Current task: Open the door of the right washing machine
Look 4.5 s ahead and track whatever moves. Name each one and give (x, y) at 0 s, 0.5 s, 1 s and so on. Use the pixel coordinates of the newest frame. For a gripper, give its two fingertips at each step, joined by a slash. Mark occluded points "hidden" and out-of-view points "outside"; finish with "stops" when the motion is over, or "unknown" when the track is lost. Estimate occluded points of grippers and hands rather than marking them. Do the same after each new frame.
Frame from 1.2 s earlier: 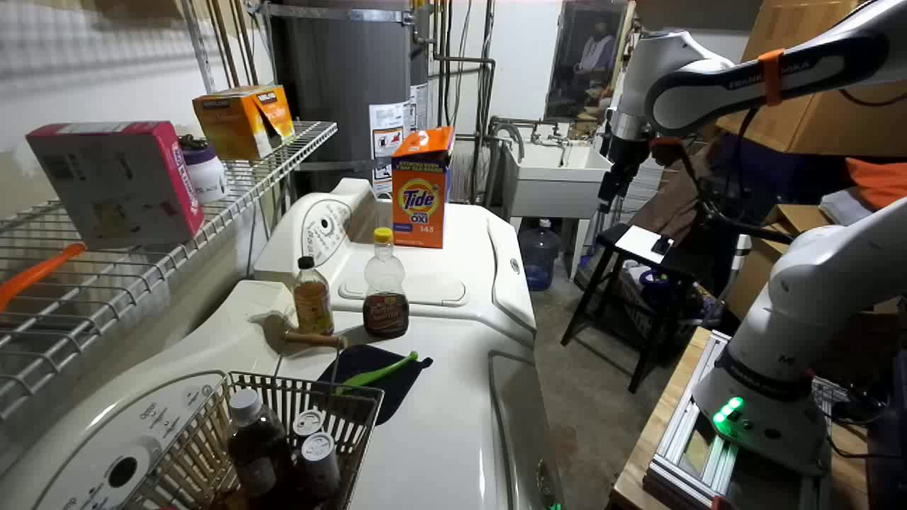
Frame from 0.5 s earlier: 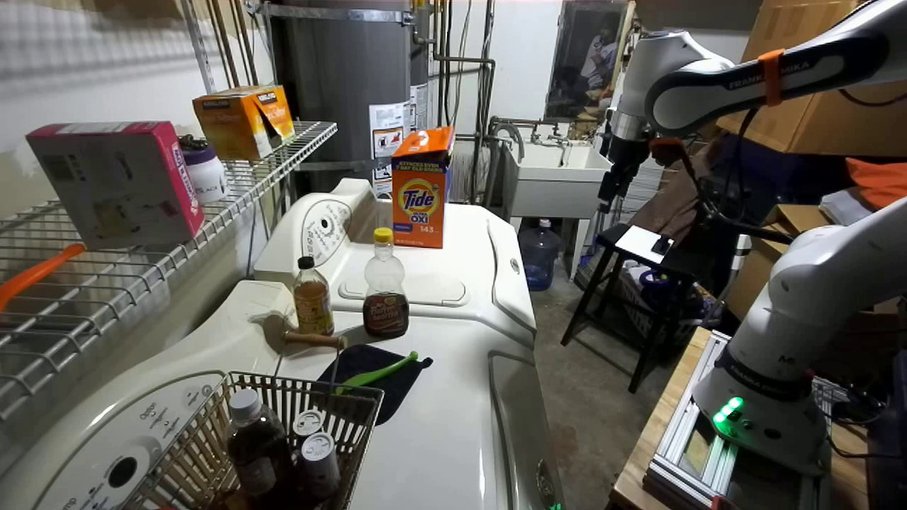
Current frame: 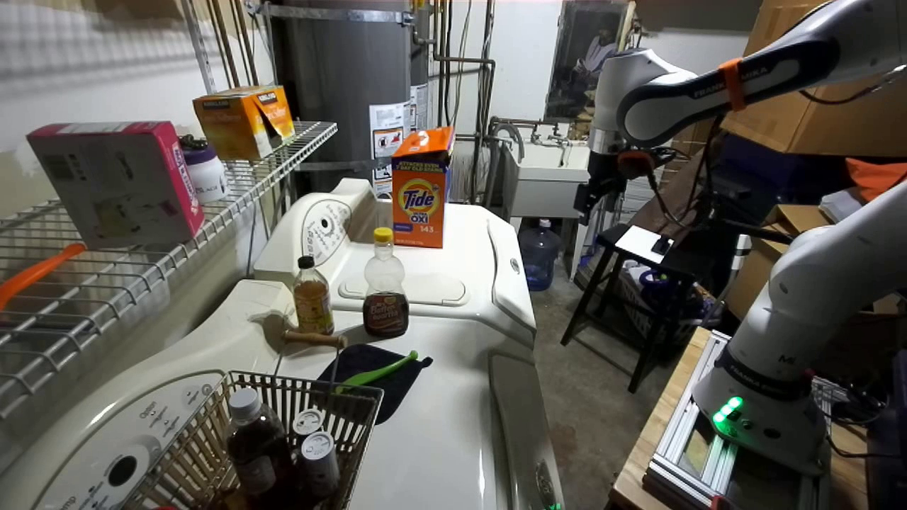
white washing machine door: (513, 288) (513, 288) (513, 288) (513, 288) (513, 288) (513, 288) (516, 291) (541, 310) (568, 313) (582, 303)
gripper: (608, 210)/(585, 222) (571, 247)/(541, 253) (542, 262)/(512, 265) (535, 263)/(505, 264) (531, 276)/(501, 276) (522, 280)/(493, 278) (527, 281)/(497, 281) (555, 274)/(527, 281) (583, 259)/(557, 269) (578, 264)/(550, 271)

